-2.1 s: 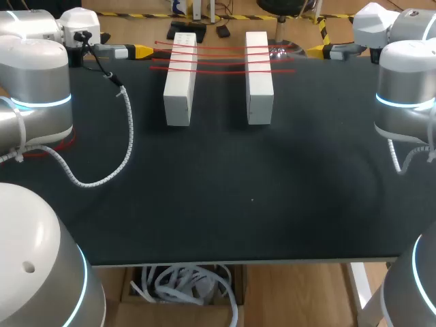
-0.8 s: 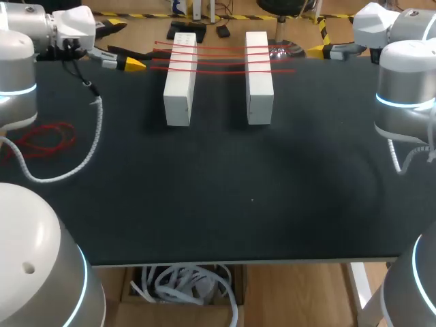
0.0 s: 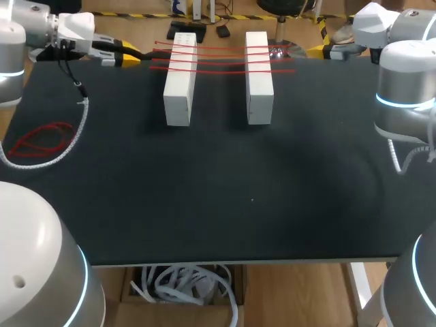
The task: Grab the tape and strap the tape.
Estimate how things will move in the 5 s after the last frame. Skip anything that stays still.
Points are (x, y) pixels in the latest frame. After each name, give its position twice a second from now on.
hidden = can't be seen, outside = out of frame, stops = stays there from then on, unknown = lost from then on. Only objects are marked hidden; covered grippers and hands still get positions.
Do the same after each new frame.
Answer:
red tape strip: (222, 72) (222, 72) (222, 72) (222, 72) (222, 72) (222, 72) (224, 69) (222, 65) (220, 62) (221, 59) (222, 54)
robot's left gripper: (134, 54) (140, 59) (145, 63) (147, 64) (149, 65) (148, 65) (151, 61) (148, 58) (144, 55) (144, 54) (146, 48)

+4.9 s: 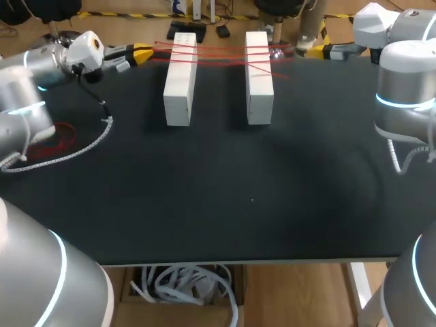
red tape strip: (221, 57) (224, 45) (225, 38) (225, 37) (228, 27) (233, 22) stops
robot's left gripper: (146, 49) (144, 42) (139, 37) (139, 39) (140, 34) (143, 30) stops
robot's right gripper: (330, 35) (330, 35) (330, 35) (330, 35) (330, 35) (330, 35) (331, 35) (330, 65) (312, 85) (296, 100) (295, 102)

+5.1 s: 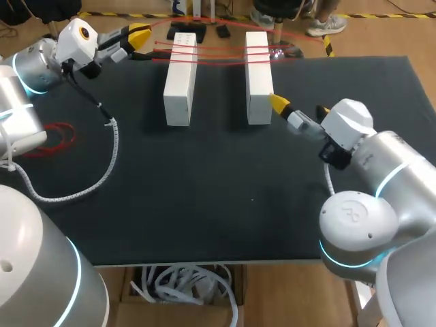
robot's right gripper: (296, 103) (299, 102) (300, 87) (302, 74) (304, 54) (305, 38) (298, 31) (295, 25) (295, 25) (294, 26) (292, 31)

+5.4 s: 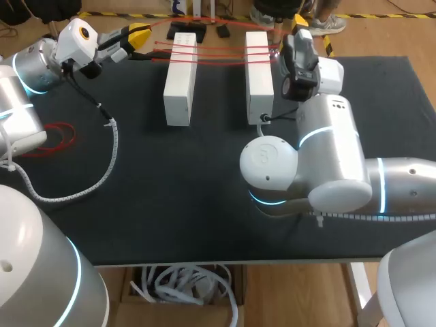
red tape strip: (235, 22) (235, 21) (235, 20) (235, 17) (236, 13) (236, 10) (237, 7) (240, 5) (242, 2) (242, 2) (244, 7)
robot's left gripper: (144, 30) (144, 30) (144, 30) (146, 30) (145, 24) (146, 22) (148, 11) (153, 12) (158, 4) stops

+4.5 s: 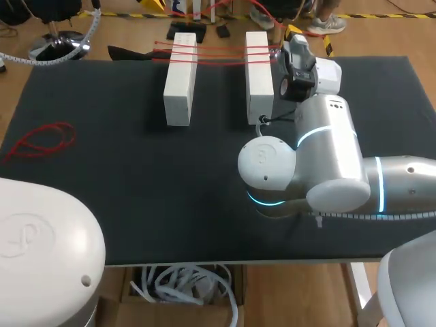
red tape strip: (242, 2) (244, 7) (243, 18) (241, 28) (234, 36) (225, 43) (219, 46) (215, 47) (208, 46) (204, 43) (200, 39)
robot's right gripper: (289, 32) (297, 29) (303, 26) (303, 15) (298, 15) (272, 6) (270, 5) (260, 2) outside outside outside

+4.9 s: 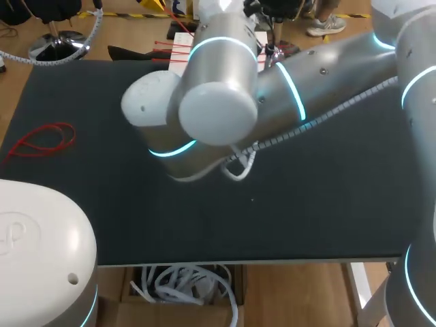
red tape strip: (201, 40) (198, 32) (200, 31) hidden hidden (204, 19) stops

